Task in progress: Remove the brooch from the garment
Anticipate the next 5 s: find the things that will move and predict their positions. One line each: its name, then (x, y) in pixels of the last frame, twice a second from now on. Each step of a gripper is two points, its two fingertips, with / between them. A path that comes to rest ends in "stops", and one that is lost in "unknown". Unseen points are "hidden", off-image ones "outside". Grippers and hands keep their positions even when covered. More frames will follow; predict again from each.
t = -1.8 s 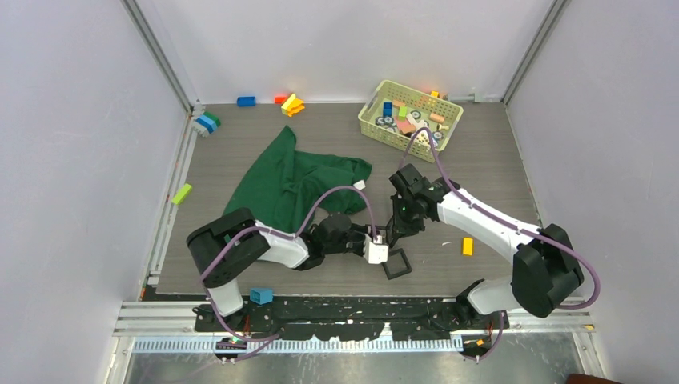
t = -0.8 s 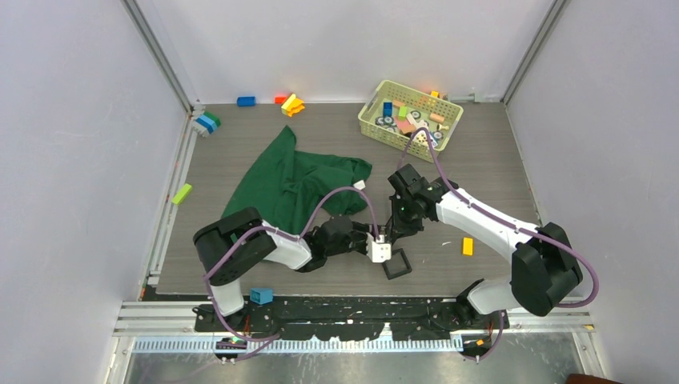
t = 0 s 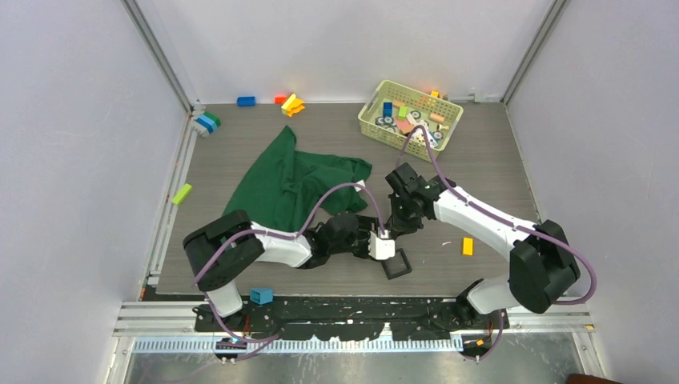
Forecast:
small black square display box: (377, 228) (377, 227) (378, 226) (378, 226) (378, 226) (381, 228) (385, 228) (394, 224) (405, 218) stops
small silvery blue brooch: hidden hidden (381, 224) (381, 224) (381, 224) hidden hidden hidden (407, 217) stops
robot's left gripper: (380, 223)/(380, 244) (369, 201)/(383, 227) (354, 202)/(368, 210) (358, 216)/(360, 217) (361, 222)/(361, 222) (366, 225)/(366, 225) (370, 225)/(370, 225) (359, 221)/(359, 221) (354, 208)/(354, 208) (330, 188)/(347, 194) (281, 207)/(307, 209)
robot's right gripper: (395, 233)/(398, 233) (395, 229)/(398, 229) (395, 226)/(398, 226) (392, 226)/(400, 226) (386, 226)/(403, 226) (386, 225)/(393, 226) (375, 230)/(386, 230) (386, 226)/(397, 226) (394, 211)/(419, 209) (378, 195)/(405, 196) (345, 175)/(367, 186)

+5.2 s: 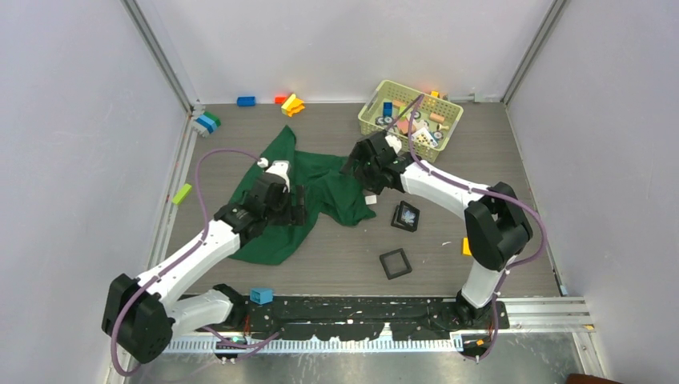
green garment: (291, 196) (291, 196) (300, 182) (310, 219) (311, 220) (313, 219) (313, 217) (318, 194) (329, 183) (332, 196) (334, 203)
robot's left gripper: (280, 212)/(305, 213) (294, 223)/(303, 223) (302, 194)/(302, 194) (324, 263)/(331, 266) (288, 189)/(316, 191) (274, 176)/(302, 172) (282, 174)/(285, 173) (273, 167)/(274, 167) (261, 129)/(286, 121) (301, 153)/(320, 158) (306, 159)/(327, 170)
robot's right gripper: (343, 172)/(363, 185) (354, 179)/(354, 179) (352, 129)/(352, 129) (391, 206)/(391, 206) (384, 190)/(401, 194) (364, 161)/(392, 167) (363, 166)/(371, 168) (358, 117)/(359, 117) (350, 84)/(350, 84) (359, 124)/(360, 124) (397, 190)/(397, 190)

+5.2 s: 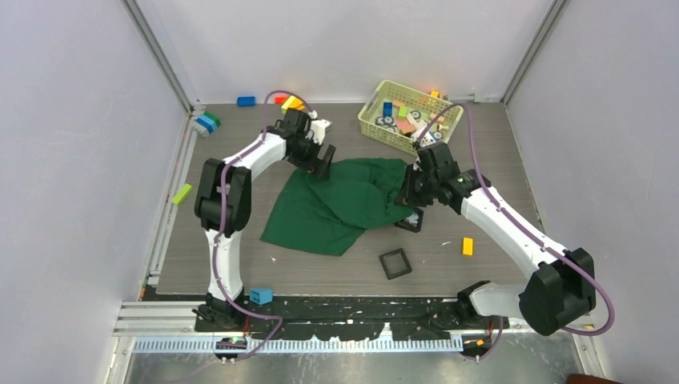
green garment: (334, 204) (334, 204) (334, 204) (327, 183) (310, 88) (284, 103) (283, 80) (287, 94) (302, 170) (295, 191) (295, 195)
robot's left gripper: (308, 167)/(328, 177) (303, 168)/(324, 177) (315, 171)/(317, 172) (288, 137)/(289, 137) (182, 48)/(183, 48) (165, 36)/(166, 36) (174, 38)/(175, 38) (171, 66)/(172, 65) (211, 177)/(211, 177) (171, 191)/(198, 167) (248, 175)/(270, 171)
robot's right gripper: (397, 201)/(398, 202) (395, 203)/(396, 204) (395, 202)/(396, 202) (378, 146)/(378, 146) (382, 35)/(383, 35) (380, 29)/(381, 28) (350, 12)/(351, 12) (375, 54)/(375, 54) (314, 242)/(326, 240) (331, 207)/(362, 203) (324, 203)/(346, 199)

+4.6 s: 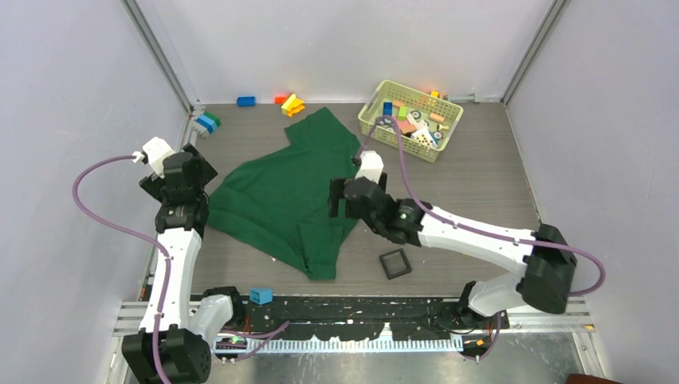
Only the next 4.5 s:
green garment: (294, 193) (295, 195) (296, 196) (298, 198) (302, 202) stops
robot's left gripper: (171, 188)/(199, 166) (252, 177)/(272, 174) (264, 190)/(280, 184) (262, 194)/(275, 186) (260, 187)/(272, 179) (260, 192)/(279, 182) (229, 190)/(259, 184) (227, 194)/(256, 189) (230, 189)/(259, 186) (234, 187)/(263, 186)
robot's right gripper: (331, 201)/(362, 197) (322, 206)/(343, 202) (314, 232)/(330, 226) (328, 236)/(329, 236) (368, 265)/(368, 265) (362, 248)/(384, 243) (437, 161)/(463, 169) (457, 180)/(480, 187) (451, 190)/(473, 196) (447, 182)/(475, 190)

